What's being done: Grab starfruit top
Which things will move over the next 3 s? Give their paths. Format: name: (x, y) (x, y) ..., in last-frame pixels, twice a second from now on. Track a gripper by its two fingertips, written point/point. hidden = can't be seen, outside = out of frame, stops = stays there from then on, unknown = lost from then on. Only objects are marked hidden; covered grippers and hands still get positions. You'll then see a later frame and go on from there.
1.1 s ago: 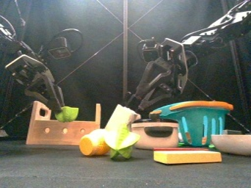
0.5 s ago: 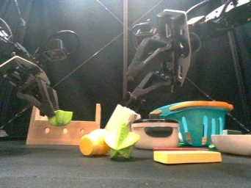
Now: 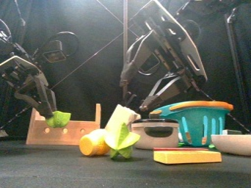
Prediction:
green starfruit half: (58, 119) (51, 125) (49, 127) (50, 126) (49, 126) stops
green starfruit top: (122, 142) (122, 142) (122, 142) (122, 142) (122, 142) (125, 142) (129, 142)
left gripper: (49, 117)/(55, 113) (41, 124)/(48, 119) (40, 125)/(47, 120) (40, 124)/(47, 120) (40, 125)/(47, 120) stops
right gripper: (122, 86)/(142, 109) (113, 105)/(139, 126) (110, 113)/(143, 132) (109, 117)/(148, 136) (108, 127)/(151, 144) (107, 140)/(147, 154) (108, 144)/(142, 156)

